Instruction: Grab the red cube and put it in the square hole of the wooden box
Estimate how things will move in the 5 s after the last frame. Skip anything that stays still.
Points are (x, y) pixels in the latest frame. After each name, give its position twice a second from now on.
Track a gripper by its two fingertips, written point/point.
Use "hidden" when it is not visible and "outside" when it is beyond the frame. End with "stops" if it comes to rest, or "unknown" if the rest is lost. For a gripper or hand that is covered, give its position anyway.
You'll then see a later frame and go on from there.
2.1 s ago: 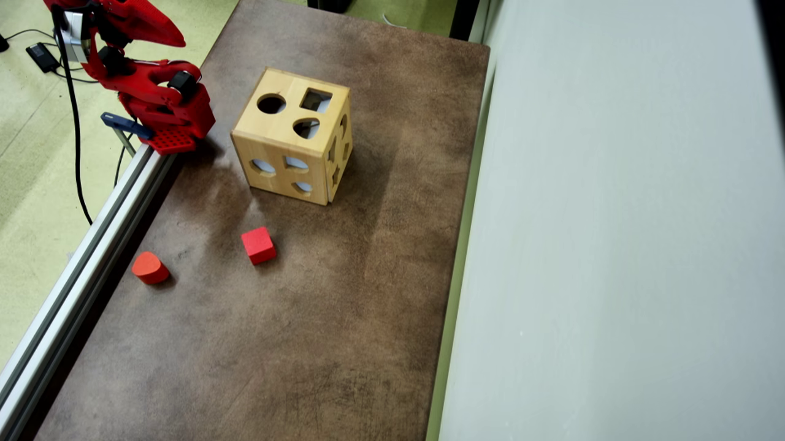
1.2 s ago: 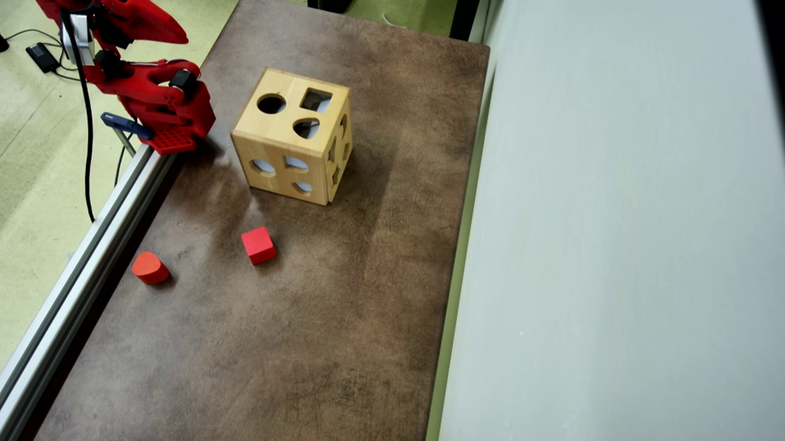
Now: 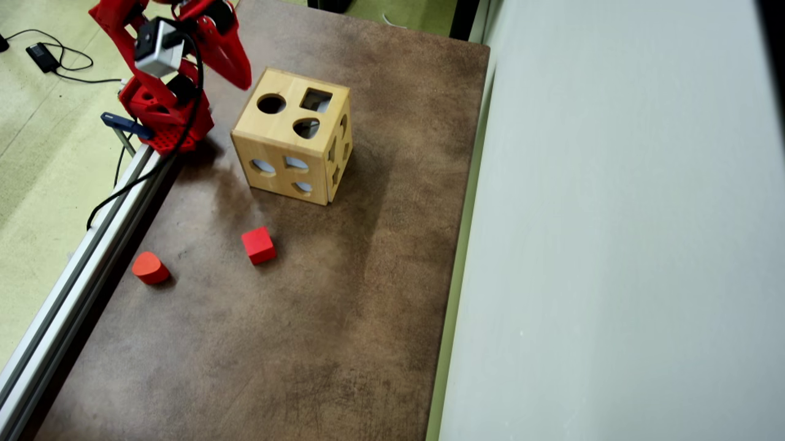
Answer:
red cube: (259, 245) (259, 245) (259, 245) (259, 245) (259, 245) (259, 245) (259, 245) (259, 245) (259, 245) (256, 238) (240, 200)
gripper: (252, 101)/(252, 101) (229, 202)/(229, 201) (268, 254)/(268, 253) (277, 241)/(277, 240) (268, 239)/(267, 238) (251, 249)/(248, 225) (242, 253)/(241, 228) (244, 252)/(242, 227) (252, 259)/(249, 235) (254, 259)/(252, 242) (243, 236)/(243, 219)

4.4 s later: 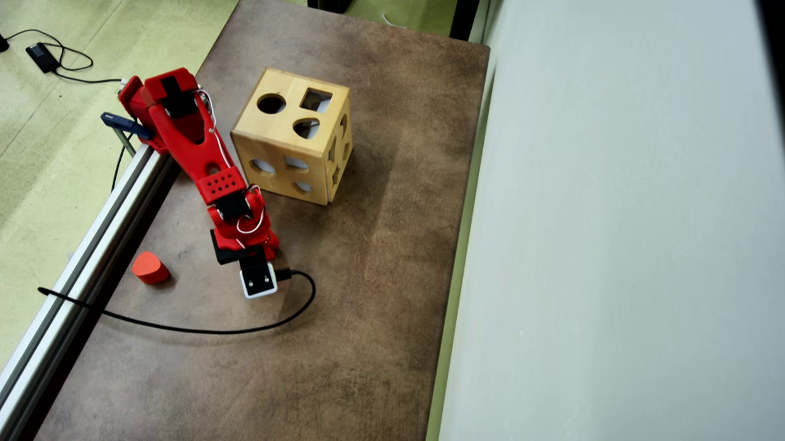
red cube: (259, 245) (243, 208) (227, 170) (260, 124) (305, 98) (312, 98) stops
gripper: (254, 259)/(252, 242) (248, 245)/(246, 228) (218, 182)/(229, 168) (255, 134)/(268, 121) (292, 107)/(302, 94) (302, 107)/(311, 94) (306, 103)/(314, 90) (308, 99)/(315, 86) (308, 100)/(315, 87) (303, 105)/(312, 92) (304, 108)/(313, 96)

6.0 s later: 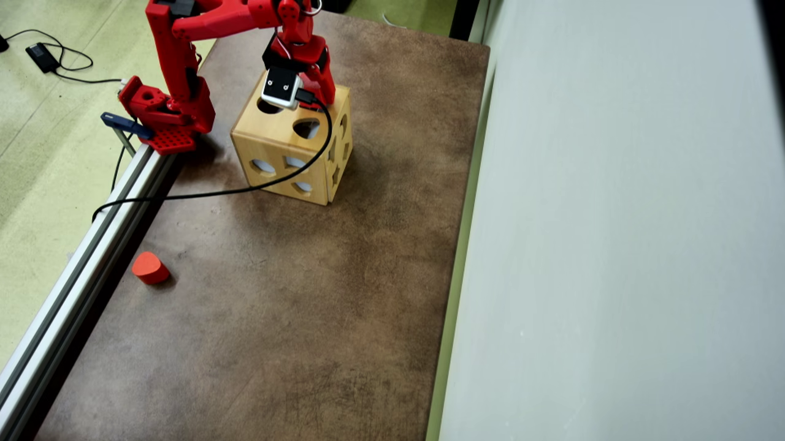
gripper: (307, 105)/(315, 92) (307, 99)/(314, 86) (303, 92)/(311, 78) (302, 97)/(311, 83) (303, 100)/(311, 87) (303, 100)/(311, 87) (303, 107)/(313, 93) (305, 105)/(314, 91) (302, 104)/(313, 85) (304, 97)/(313, 77) (316, 80)/(321, 60)

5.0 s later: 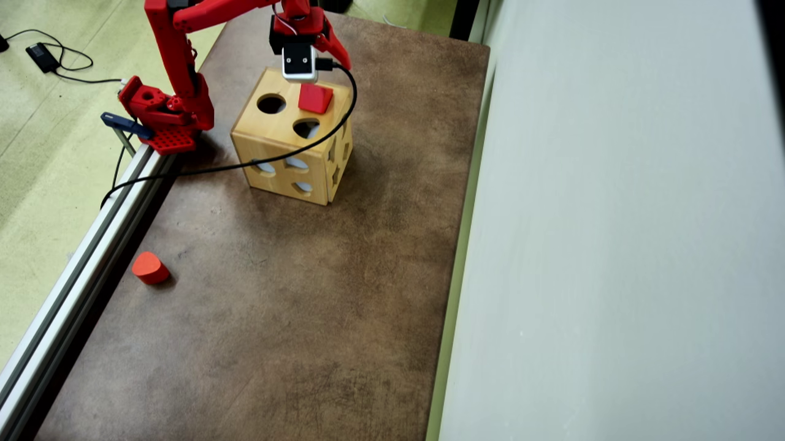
gripper: (316, 80)/(321, 60) (314, 88)/(319, 68) (312, 95)/(316, 79) (312, 87)/(313, 79) (304, 91)/(308, 83) (291, 107)/(303, 87) (302, 122)/(313, 102) (308, 112)/(316, 92) (292, 81)/(301, 60) (192, 29)/(200, 4) (191, 42)/(205, 19)

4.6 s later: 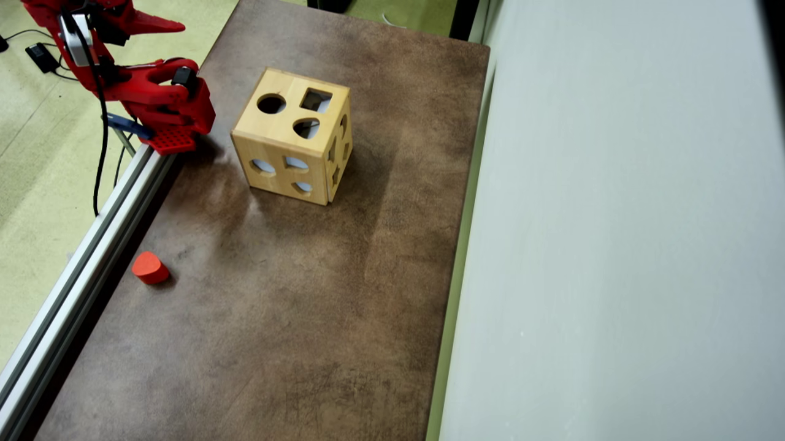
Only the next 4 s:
gripper: (193, 31)/(201, 6) (193, 47)/(208, 26) (191, 47)/(193, 46) stops

